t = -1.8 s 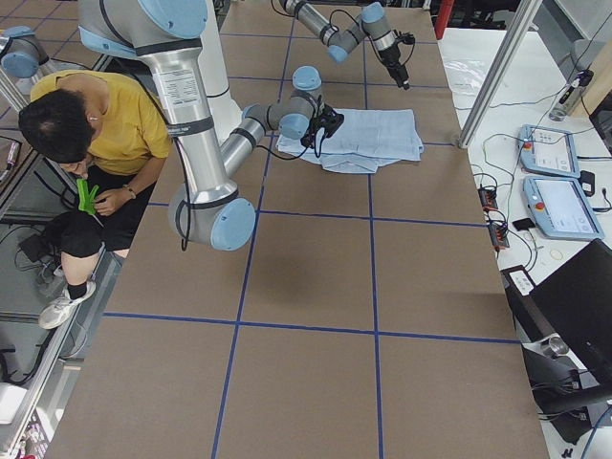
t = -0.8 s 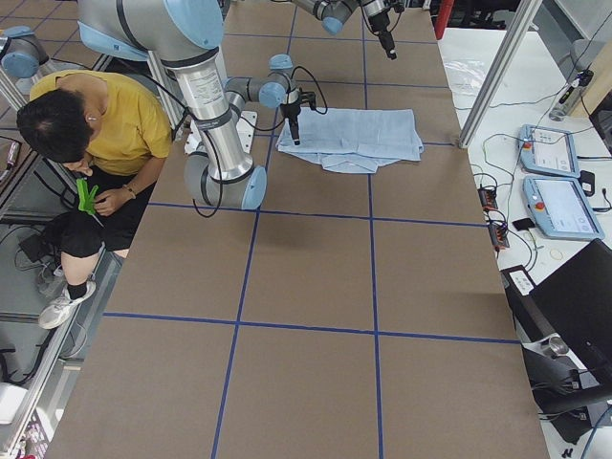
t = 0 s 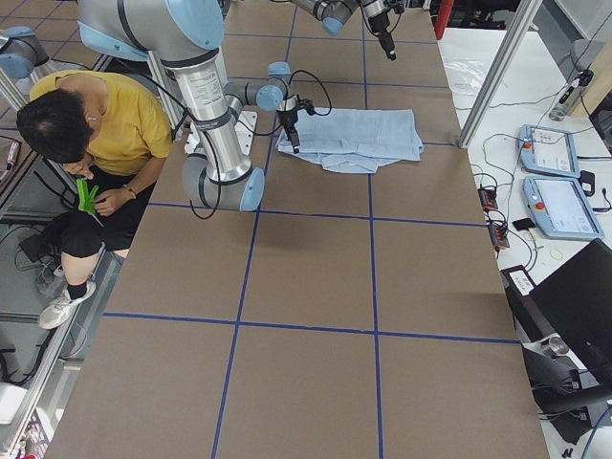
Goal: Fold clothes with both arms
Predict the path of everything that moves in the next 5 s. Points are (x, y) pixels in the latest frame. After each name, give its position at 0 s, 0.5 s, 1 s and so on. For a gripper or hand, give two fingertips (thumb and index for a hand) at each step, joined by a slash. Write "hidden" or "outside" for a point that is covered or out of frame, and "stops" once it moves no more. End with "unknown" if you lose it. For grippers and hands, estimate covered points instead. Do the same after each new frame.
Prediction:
hand on the left: (91, 175)/(76, 173) (94, 174)/(77, 171) (97, 172)/(78, 169) (99, 171)/(78, 167) (93, 173)/(78, 167) (87, 169)/(73, 167) (80, 164)/(68, 166) (78, 160)/(67, 162) (78, 164)/(70, 165) (78, 185)/(73, 190) (83, 196)/(80, 203)
robot's right gripper: (292, 143)/(297, 153) (293, 150)/(298, 161) (291, 159)/(296, 169) (289, 159)/(292, 170) (297, 150)/(301, 161) (305, 149)/(309, 161) (309, 156)/(314, 167) (309, 173)/(315, 184) (307, 169)/(311, 182) (302, 144)/(294, 159) (305, 135)/(287, 146)

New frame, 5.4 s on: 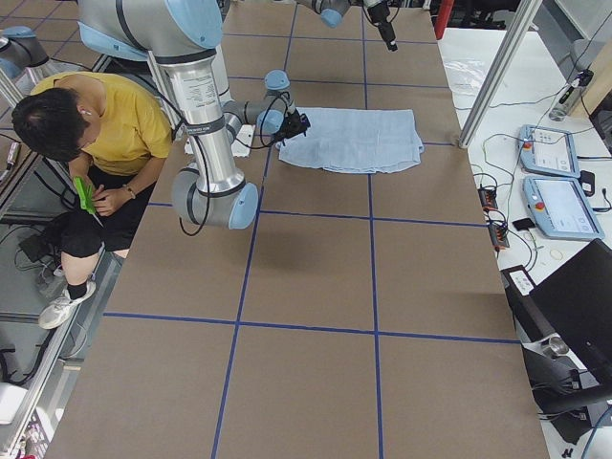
green-handled reacher tool: (90, 205) (90, 205) (89, 205) (89, 205) (91, 210) (97, 221) (100, 223) (101, 217) stops
hand on the right: (94, 197)/(93, 206) (87, 180)/(83, 188) (80, 163)/(74, 171) (76, 156)/(69, 163) (78, 169)/(74, 177) (87, 198)/(87, 209) (95, 209)/(95, 223) (101, 202)/(96, 220) stops
robot's left gripper: (392, 51)/(395, 52) (390, 49)/(393, 50) (390, 49)/(393, 50) (390, 49)/(393, 50) (389, 49)/(393, 50) (359, 63)/(365, 62) (310, 86)/(319, 87) (291, 97)/(299, 100) (288, 107)/(296, 111) (285, 112)/(291, 116) (285, 114)/(290, 117)
robot's right gripper: (302, 137)/(283, 145) (296, 139)/(276, 146) (291, 141)/(272, 148) (285, 144)/(278, 147) (282, 144)/(282, 144) stops

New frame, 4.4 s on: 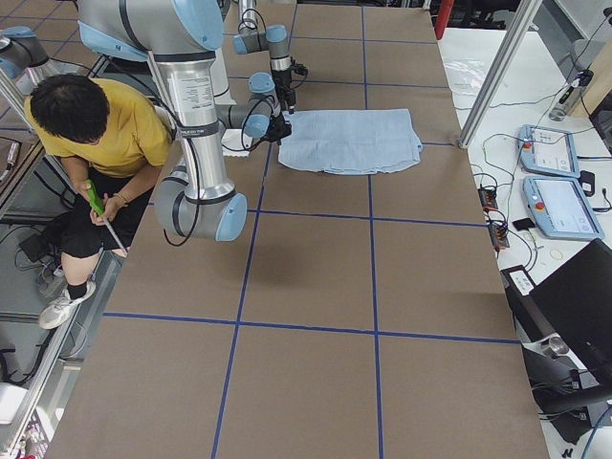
light blue shirt: (350, 142) (350, 142) (350, 141) (348, 139) (356, 139) (364, 139) (371, 140) (377, 140) stops
green-handled reacher tool: (103, 216) (102, 218) (101, 219) (99, 223) (98, 232) (96, 242) (97, 241) (99, 229) (98, 232) (96, 246) (93, 266)
hand on the left: (91, 193)/(91, 201) (90, 194)/(90, 202) (90, 195)/(90, 204) (87, 197)/(89, 206) (93, 197)/(94, 206) (99, 197)/(100, 206) (98, 197)/(100, 206) (92, 198)/(94, 206) (90, 200)/(93, 208) (93, 203)/(95, 210) (67, 231)/(61, 238)
hand on the right: (104, 199)/(98, 220) (104, 200)/(97, 222) (103, 201)/(96, 224) (98, 204)/(90, 223) (101, 205)/(94, 223) (105, 207)/(99, 223) (104, 208)/(99, 223) (99, 208)/(94, 224) (92, 210)/(93, 226) (86, 213)/(95, 231) (88, 210)/(93, 229)
robot's left gripper: (285, 112)/(292, 115) (285, 114)/(291, 117) (286, 116)/(289, 117) (283, 106)/(283, 106) (306, 87)/(306, 87) (337, 82)/(337, 82) (375, 94)/(375, 94) (396, 101)/(396, 101) (403, 101)/(403, 101) (405, 92)/(413, 95) (404, 66)/(407, 72)
robot's right gripper: (280, 144)/(280, 144) (280, 144)/(280, 144) (280, 144)/(280, 144) (282, 139)/(282, 139) (302, 122)/(302, 122) (335, 117)/(335, 117) (376, 120)/(376, 120) (399, 127)/(399, 127) (406, 137)/(404, 138) (423, 129)/(411, 142) (427, 154)/(417, 171)

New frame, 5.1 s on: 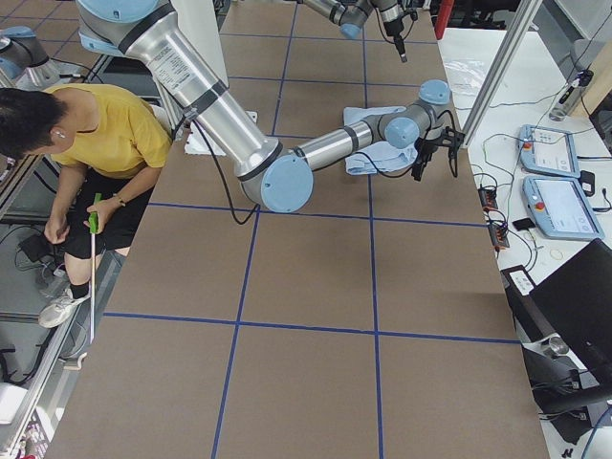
green-handled reacher tool: (93, 270) (95, 267) (96, 265) (98, 262) (98, 257) (98, 252) (98, 249) hidden hidden hidden hidden
hand on the left: (63, 235)/(55, 243) (67, 252)/(59, 260) (70, 269)/(62, 276) (74, 275)/(66, 282) (77, 250)/(71, 258) (81, 225)/(76, 233) (84, 207)/(80, 214) outside outside outside outside
robot's left gripper: (403, 59)/(405, 65) (395, 11)/(391, 19) outside outside outside outside stops
robot's right gripper: (427, 160)/(417, 178) (425, 214)/(423, 240) (384, 252)/(385, 283) (367, 249)/(368, 280) (365, 242)/(367, 272) (364, 235)/(366, 265) (367, 228)/(370, 258) (368, 223)/(373, 252) (366, 229)/(370, 258) stops

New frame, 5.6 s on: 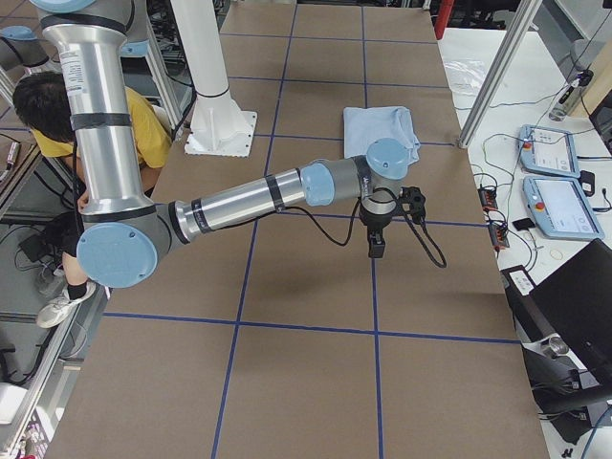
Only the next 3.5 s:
light blue shirt: (381, 140) (381, 140) (381, 140) (381, 140) (376, 137) (346, 119) (316, 102) (298, 92)
green-handled reacher tool: hidden hidden (81, 286) (144, 210) (197, 145) (205, 139) (213, 134) (218, 131)
hand on the right: outside outside outside outside (138, 129)/(136, 142) (152, 110)/(152, 123) (167, 91)/(169, 105) (175, 80)/(179, 94)
robot's right gripper: (368, 226)/(373, 255) (368, 226)/(373, 255) (368, 227)/(372, 256) (366, 233)/(371, 262) (364, 241)/(366, 271) stops

